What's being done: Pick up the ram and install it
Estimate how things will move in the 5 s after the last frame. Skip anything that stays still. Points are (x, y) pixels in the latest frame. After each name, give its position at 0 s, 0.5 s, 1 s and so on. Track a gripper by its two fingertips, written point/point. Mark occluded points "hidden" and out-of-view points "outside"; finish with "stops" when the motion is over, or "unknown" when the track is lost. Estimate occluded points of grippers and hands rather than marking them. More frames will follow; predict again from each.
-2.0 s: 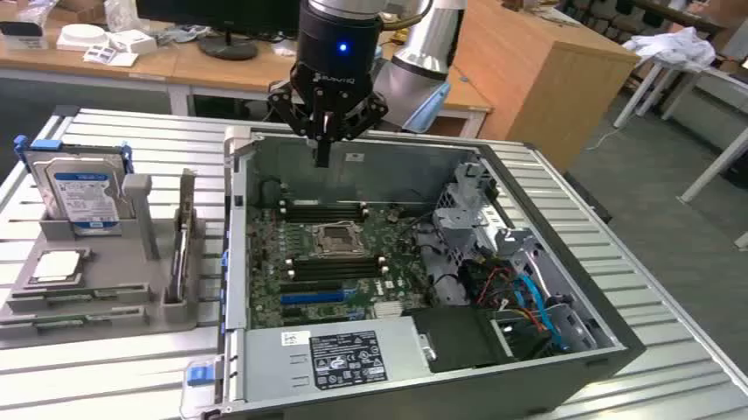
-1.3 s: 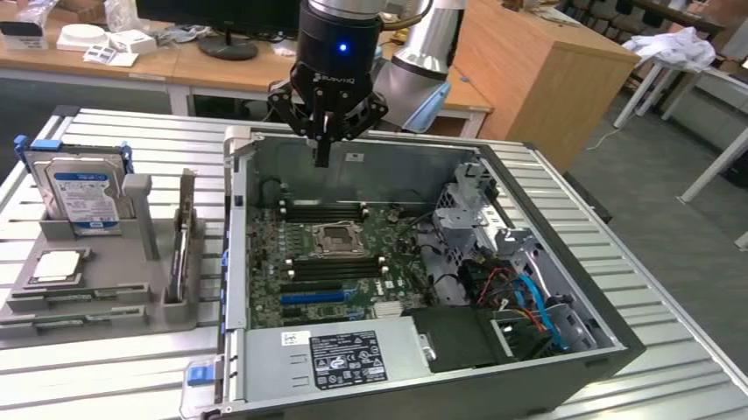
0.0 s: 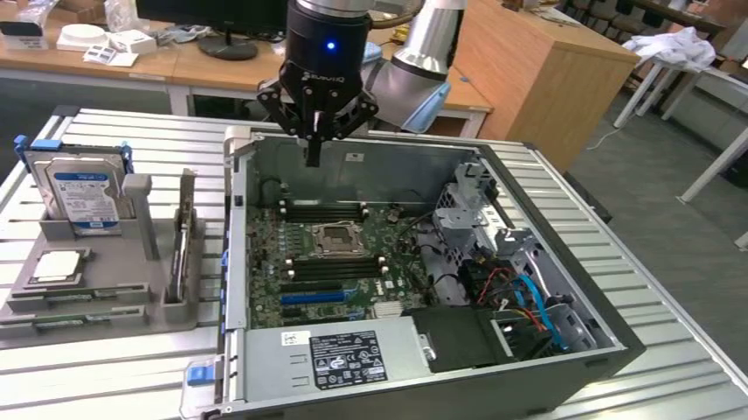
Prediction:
gripper: (312, 161)/(311, 161) (303, 161)/(302, 161) (292, 161)/(292, 161) (280, 160)/(280, 160) (267, 160)/(266, 160) (252, 159)/(252, 159) (239, 158)/(238, 158) (226, 157)/(225, 157) (212, 157)/(211, 157) (198, 156)/(198, 156) (185, 156)/(184, 156)

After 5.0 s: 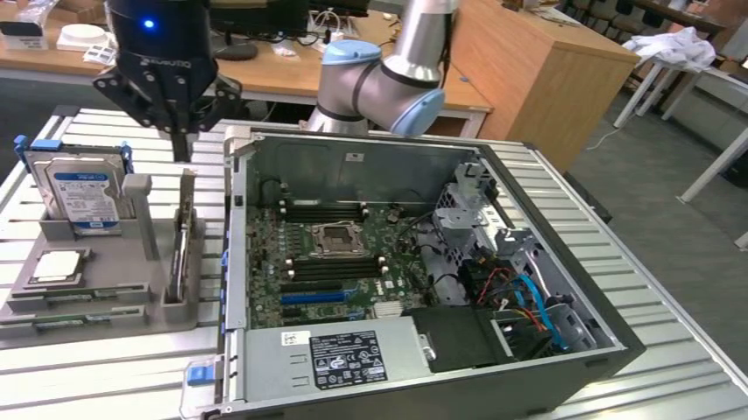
gripper: (185, 156)/(184, 156) (170, 156)/(170, 156) (156, 155)/(155, 155) (141, 155)/(140, 155) (125, 155)/(124, 155) (108, 155)/(107, 155) (91, 154)/(90, 154) (87, 154)/(86, 154) (87, 154)/(86, 154) (81, 154)/(80, 154) (79, 154)/(79, 154)

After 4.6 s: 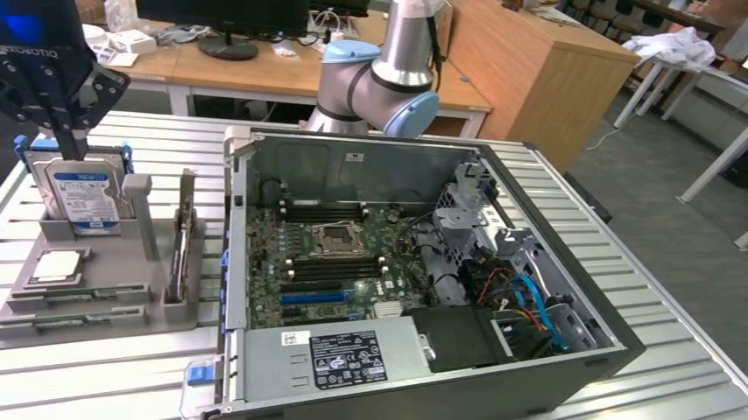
gripper: (80, 154)/(79, 154) (79, 154)/(79, 154) (78, 155)/(78, 155) (76, 159)/(75, 159) (73, 165)/(72, 165) (69, 170)/(69, 170) stops

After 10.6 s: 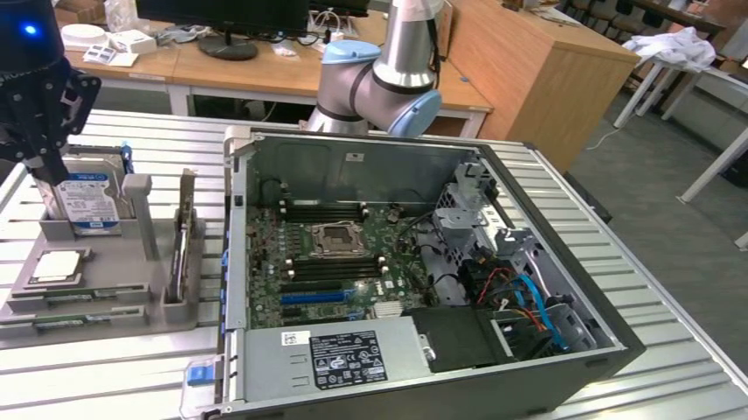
gripper: (57, 177)/(56, 178) (56, 178)/(55, 178) (55, 179)/(55, 179) (54, 180)/(54, 180) (54, 181)/(53, 181) (53, 182)/(53, 182) (53, 182)/(53, 183) (53, 182)/(53, 183) (53, 182)/(53, 183) (54, 180)/(51, 185) (58, 174)/(46, 191)

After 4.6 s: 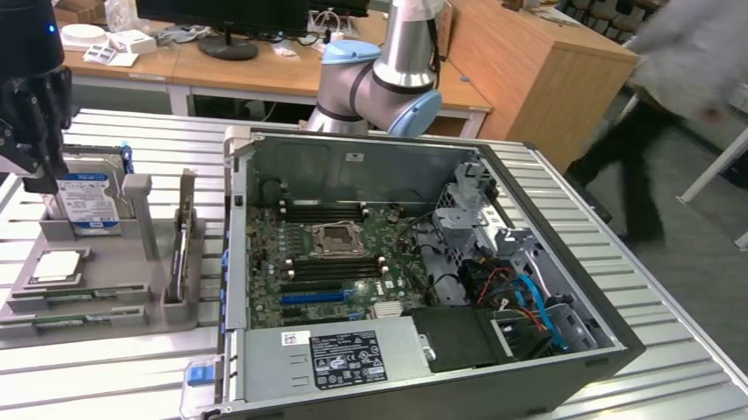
gripper: (55, 180)/(51, 186) (59, 172)/(45, 193) (59, 172)/(45, 193) (61, 176)/(47, 197) (63, 183)/(50, 204) (65, 190)/(53, 211) (67, 196)/(55, 218) (69, 203)/(58, 224) (71, 209)/(60, 231) (72, 215)/(63, 237) (74, 220)/(65, 242)

